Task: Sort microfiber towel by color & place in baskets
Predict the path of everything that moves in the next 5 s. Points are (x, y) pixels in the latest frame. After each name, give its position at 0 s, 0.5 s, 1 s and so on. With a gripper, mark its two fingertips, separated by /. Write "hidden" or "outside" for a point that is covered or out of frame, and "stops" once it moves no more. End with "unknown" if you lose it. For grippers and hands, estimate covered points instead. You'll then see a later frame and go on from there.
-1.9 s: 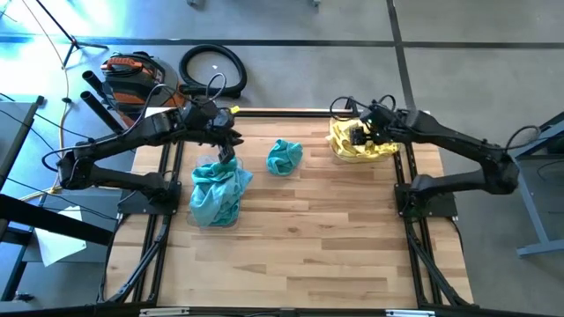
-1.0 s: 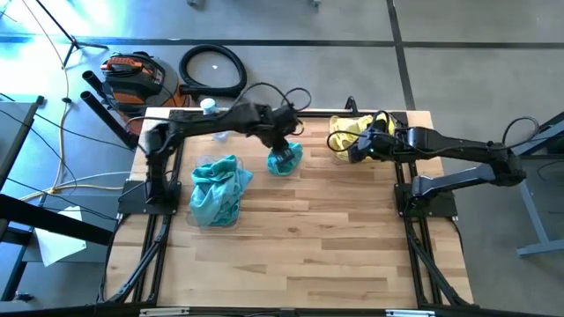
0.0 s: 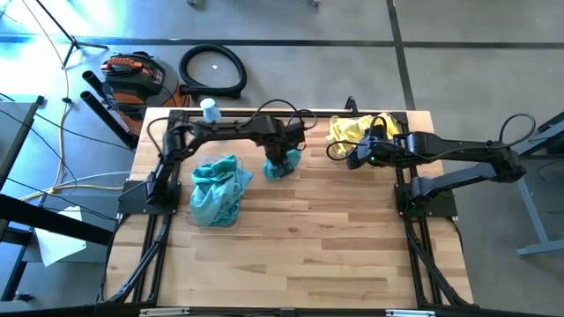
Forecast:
teal microfiber towel: (282, 162) (267, 173) (233, 184) (215, 190) (193, 178) (199, 187) (211, 202) (218, 211) stops
robot's left gripper: (278, 162)/(278, 162) (264, 159)/(264, 159) (215, 164)/(215, 164) (198, 185)/(198, 185) (175, 162)/(175, 162) (185, 177)/(185, 177) (204, 191)/(204, 191) (219, 208)/(219, 208) (226, 215)/(226, 215) stops

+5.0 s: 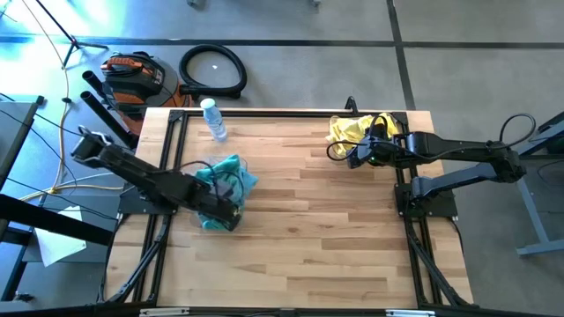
robot's left gripper: (230, 216)/(230, 216) (227, 204)/(227, 204) (221, 208)/(221, 208) (215, 211)/(220, 214) (217, 191)/(222, 193) (220, 171)/(226, 173) (227, 178)/(233, 180) (225, 170)/(230, 171) (231, 197)/(236, 199) (221, 218)/(228, 221) (221, 217)/(228, 219)

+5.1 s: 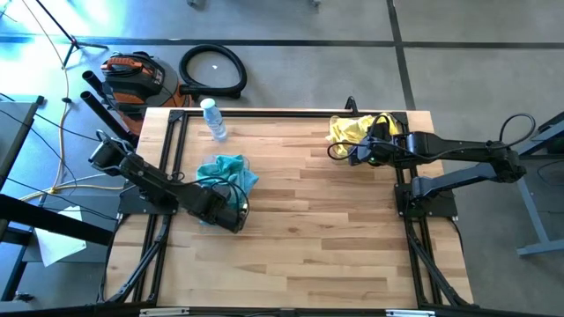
robot's left gripper: (221, 217)/(228, 219) (221, 205)/(228, 207) (222, 177)/(226, 183) (223, 169)/(223, 169) (218, 177)/(218, 177) (212, 184)/(212, 184) (216, 204)/(216, 204) (221, 194)/(221, 194) (222, 183)/(222, 183) stops
robot's right gripper: (354, 147)/(370, 143) (355, 148)/(371, 143) (351, 156)/(367, 151) (343, 163)/(358, 156) (327, 165)/(342, 159) (324, 164)/(339, 158) (324, 164)/(339, 158) (324, 164)/(339, 158) (323, 169)/(338, 162) (323, 174)/(337, 165) (331, 182)/(331, 181)

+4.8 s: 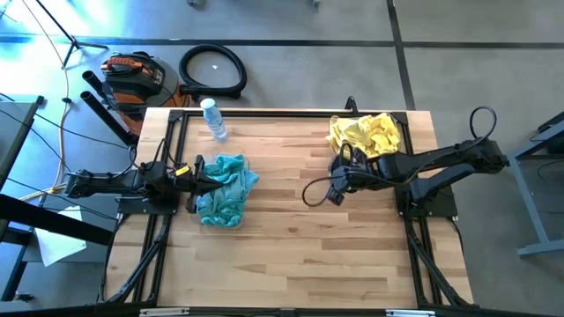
robot's right gripper: (327, 177)/(333, 169) (335, 190)/(335, 190) (345, 189)/(345, 189) (352, 186)/(352, 186) stops

